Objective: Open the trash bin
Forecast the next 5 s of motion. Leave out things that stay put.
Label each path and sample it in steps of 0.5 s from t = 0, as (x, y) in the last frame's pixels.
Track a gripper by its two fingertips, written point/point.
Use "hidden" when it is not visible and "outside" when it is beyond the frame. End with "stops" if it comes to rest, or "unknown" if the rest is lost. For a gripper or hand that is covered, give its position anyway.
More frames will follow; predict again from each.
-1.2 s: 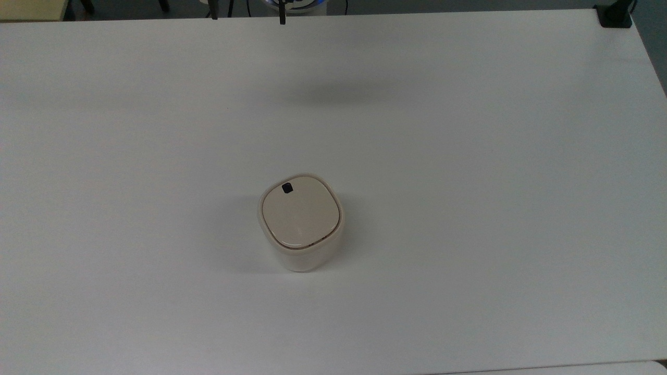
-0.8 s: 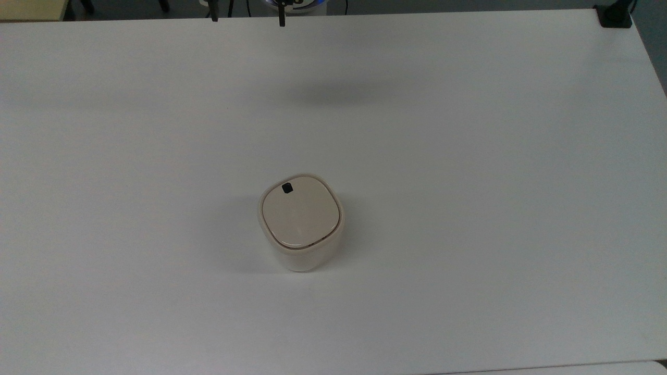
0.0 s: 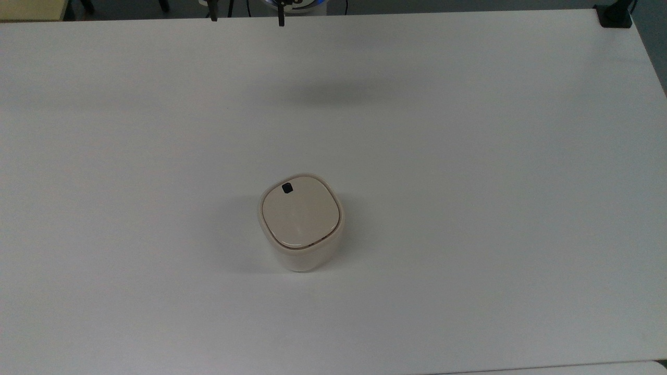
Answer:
gripper: (219, 20)/(279, 24) (219, 20)/(279, 24) (219, 29)/(279, 33) (236, 59)/(271, 63) (273, 123)/(274, 124) (285, 172)/(286, 173) (288, 182)/(288, 183) (284, 188)/(285, 189) (283, 186)/(283, 186) (271, 133)/(272, 134) (253, 54)/(253, 55)

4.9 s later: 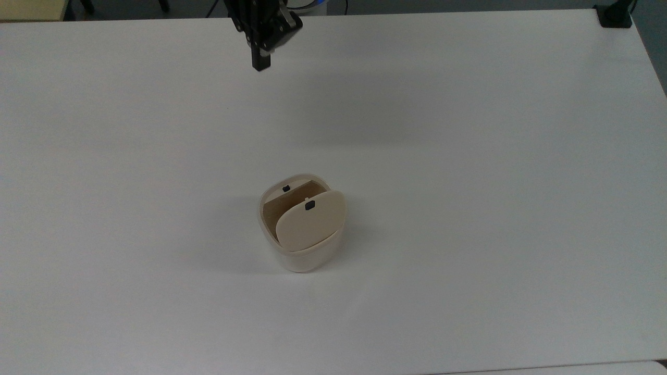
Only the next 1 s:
gripper: (260, 70)/(261, 70) (242, 28)/(251, 30) (224, 26)/(279, 26)

